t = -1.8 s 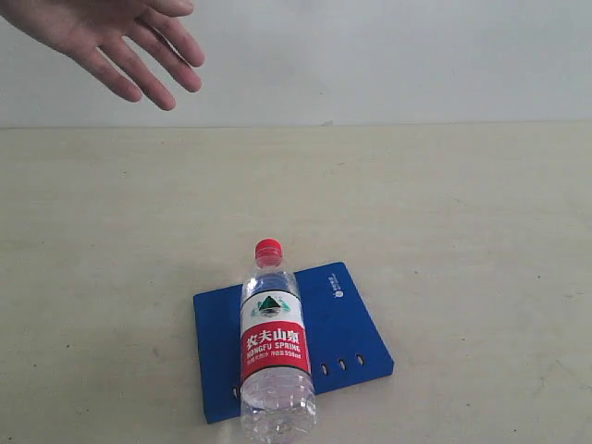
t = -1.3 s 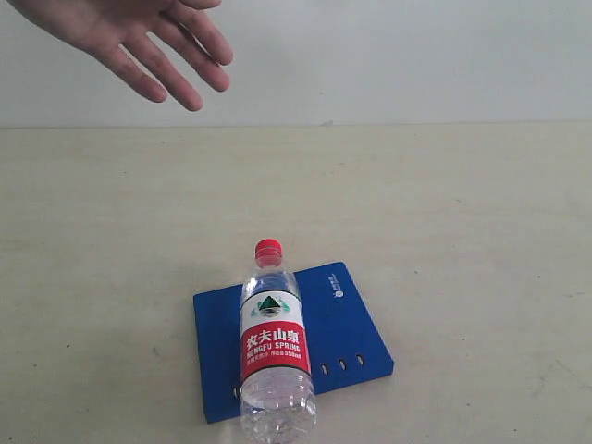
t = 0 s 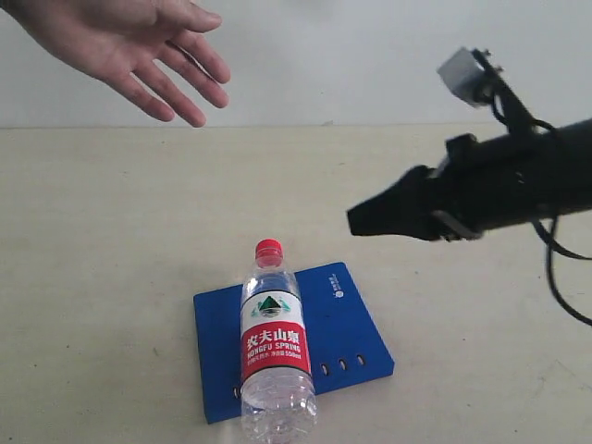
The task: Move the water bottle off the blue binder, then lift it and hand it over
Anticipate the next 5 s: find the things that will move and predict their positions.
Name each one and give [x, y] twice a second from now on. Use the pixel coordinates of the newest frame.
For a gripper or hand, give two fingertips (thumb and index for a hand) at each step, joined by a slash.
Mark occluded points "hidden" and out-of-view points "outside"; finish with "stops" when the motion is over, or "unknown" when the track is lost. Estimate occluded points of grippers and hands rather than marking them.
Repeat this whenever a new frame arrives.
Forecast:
clear water bottle with red cap: [275, 344] [275, 344] [281, 347] [287, 349] [311, 339] [406, 279] [449, 174] [454, 154] [464, 159] [469, 162] [469, 162]
right gripper: [351, 228]/[349, 216] [243, 198]/[288, 205] [243, 216]/[283, 222] [243, 234]/[279, 238] [261, 235]/[292, 238] [352, 173]/[376, 175] [452, 85]/[475, 87] [479, 83]/[498, 84] [485, 89]/[502, 89] [463, 127]/[479, 128] [397, 215]/[414, 218]
human hand: [219, 20]/[227, 79] [204, 11]/[209, 56] [190, 10]/[197, 55] [177, 8]/[186, 53] [165, 8]/[175, 51] [159, 9]/[169, 49] [165, 0]/[177, 39] [163, 6]/[175, 43] [157, 14]/[169, 50] [148, 22]/[161, 58] [138, 31]/[151, 66]

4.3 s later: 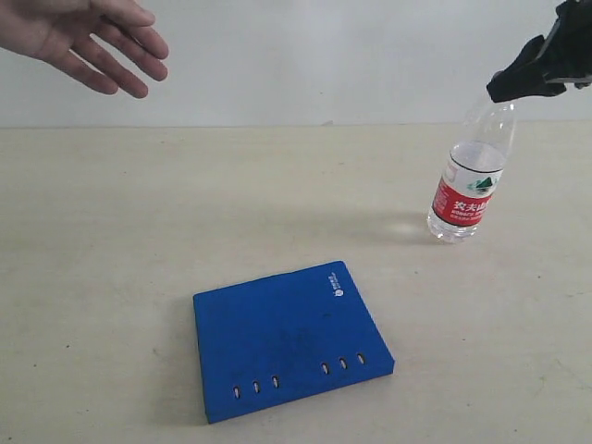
blue ring binder: [287, 339] [287, 339] [287, 339] [287, 339] [287, 339] [287, 339] [287, 339] [287, 339] [277, 339] [252, 338] [261, 343]
left gripper: outside outside outside outside outside outside [117, 316]/[113, 326] [165, 308]/[160, 318] [195, 301]/[184, 312] [209, 298]/[191, 312] [214, 295]/[196, 308]
right gripper: [489, 92]/[504, 92] [423, 180]/[440, 182] [357, 268]/[376, 272] [327, 336]/[348, 339] [325, 323]/[346, 327] [335, 328]/[352, 330] [359, 317]/[370, 321] [361, 314]/[372, 318] [347, 329]/[361, 333] [315, 329]/[332, 334] [310, 312]/[327, 316]
human hand: [153, 19]/[165, 55] [142, 28]/[155, 62] [132, 37]/[145, 70] [129, 40]/[142, 73] [139, 34]/[152, 67] [147, 27]/[160, 60] [151, 20]/[163, 53] [160, 6]/[172, 27] [168, 0]/[182, 26] [174, 0]/[186, 19] [172, 0]/[185, 14]

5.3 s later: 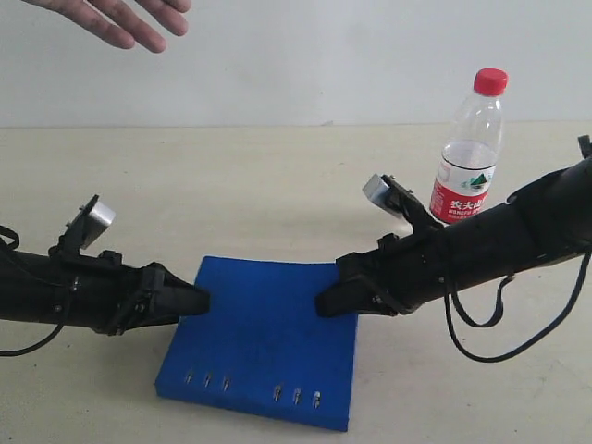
blue ring binder: [267, 340] [344, 355] [352, 364] [344, 361] [322, 375] [297, 387] [267, 389] [249, 375] [255, 348] [276, 333] [279, 330]
left gripper: [208, 302]/[190, 314] [215, 296]/[189, 314] [226, 281]/[206, 303] [226, 281]/[206, 303] [252, 303]/[232, 325] [271, 327]/[251, 348] [260, 350]/[241, 368] [245, 327]/[225, 344] [224, 289]/[201, 307] [198, 281]/[171, 302] [190, 287]/[159, 313]
right gripper: [318, 307]/[335, 311] [393, 320]/[410, 319] [398, 350]/[414, 349] [350, 273]/[362, 278] [358, 344]/[370, 346] [360, 398]/[374, 397] [336, 383]/[350, 382] [318, 352]/[331, 352] [332, 297]/[345, 299] [364, 256]/[377, 260] [350, 267]/[366, 271]
human hand: [176, 0]/[188, 7] [172, 0]/[184, 15] [172, 0]/[184, 16] [185, 0]/[196, 0] [172, 0]/[182, 16] [168, 0]/[178, 25] [200, 0]/[212, 6] [223, 0]/[235, 3] [227, 0]/[239, 2] [212, 0]/[224, 2] [195, 0]/[207, 7]

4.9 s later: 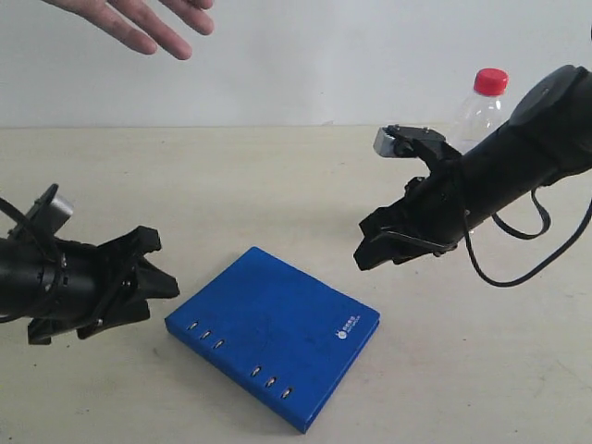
blue ring binder: [276, 333] [294, 320] [307, 310] [310, 307] [304, 312] [291, 323] [279, 329] [292, 314] [304, 298] [302, 318] [297, 335]
left gripper: [178, 288]/[149, 312] [238, 282]/[201, 317] [277, 272]/[236, 314] [282, 261]/[242, 304] [277, 259]/[236, 303] [267, 261]/[224, 299] [261, 265]/[216, 296] [268, 274]/[230, 301] [276, 284]/[244, 305] [294, 274]/[267, 291] [293, 264]/[265, 279]
right gripper: [358, 261]/[372, 265] [319, 289]/[341, 298] [308, 296]/[337, 302] [334, 279]/[364, 276] [342, 290]/[371, 288] [337, 315]/[362, 317] [337, 329]/[354, 336] [337, 307]/[358, 309] [337, 284]/[362, 283] [338, 309]/[363, 307] [328, 318]/[354, 316]
human hand: [198, 0]/[210, 5] [183, 0]/[196, 18] [173, 0]/[186, 27] [169, 0]/[182, 31] [166, 0]/[179, 34] [166, 0]/[179, 35] [166, 0]/[179, 33] [162, 0]/[177, 37] [157, 0]/[174, 40] [153, 0]/[171, 43] [151, 0]/[169, 43]

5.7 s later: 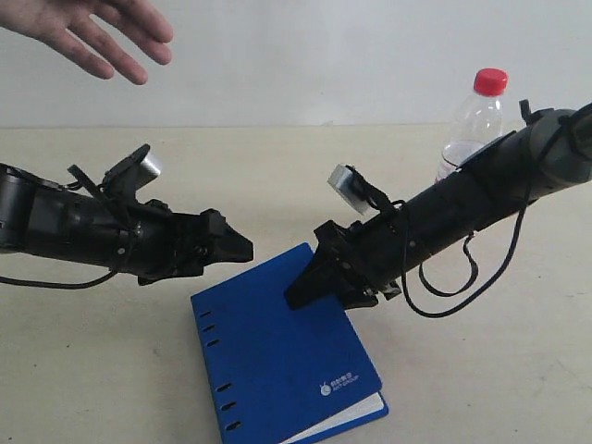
blue ring binder: [283, 352] [288, 335] [318, 283] [324, 278] [327, 282] [329, 286] [329, 294] [327, 295] [325, 286] [306, 263] [300, 259]
left gripper: [252, 251]/[208, 266] [243, 247]/[200, 262] [248, 261]/[212, 277] [270, 274]/[241, 292] [281, 274]/[255, 294] [290, 276]/[265, 295] [297, 279]/[268, 296] [298, 277]/[270, 290] [297, 250]/[272, 264] [275, 227]/[253, 241] [269, 222]/[247, 237]
right gripper: [289, 299]/[318, 300] [299, 291]/[324, 289] [333, 238]/[354, 241] [338, 231]/[360, 233] [345, 240]/[367, 241] [351, 251]/[374, 250] [351, 269]/[378, 266] [351, 277]/[379, 275] [361, 298]/[398, 298] [377, 260]/[408, 267] [371, 257]/[385, 273]
human hand: [152, 0]/[168, 37] [155, 0]/[171, 31] [169, 0]/[183, 18] [179, 0]/[192, 10] [175, 0]/[188, 10] [171, 0]/[183, 12] [165, 0]/[177, 17] [160, 0]/[172, 21] [158, 0]/[171, 24] [157, 0]/[169, 14] [159, 0]/[171, 16]

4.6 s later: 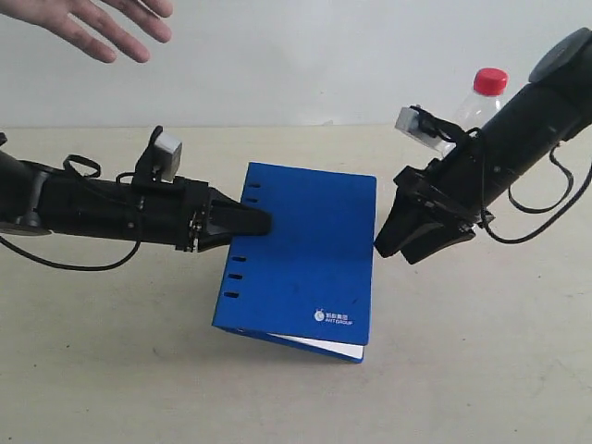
blue ring binder: [302, 258] [300, 259] [298, 255] [288, 253] [271, 263] [265, 203] [191, 138] [181, 215] [163, 192] [144, 145] [125, 97]
left gripper: [270, 222]/[248, 237] [268, 222]/[247, 237] [267, 218]/[245, 234] [269, 216]/[247, 232] [280, 225]/[257, 237] [278, 161]/[254, 174] [209, 97]/[187, 112] [224, 207]/[208, 190] [225, 190]/[194, 159] [222, 142]/[171, 100] [218, 94]/[148, 42]
right gripper: [380, 249]/[410, 258] [369, 259]/[378, 277] [355, 260]/[368, 274] [345, 256]/[358, 267] [329, 255]/[343, 265] [333, 206]/[346, 216] [436, 95]/[449, 103] [446, 91]/[458, 100] [451, 90]/[462, 101] [454, 89]/[466, 104] [457, 88]/[469, 106]
human hand: [156, 0]/[168, 12] [160, 0]/[172, 17] [161, 0]/[173, 19] [159, 0]/[171, 20] [157, 0]/[169, 22] [157, 0]/[169, 17] outside outside outside outside [147, 4]/[162, 0]

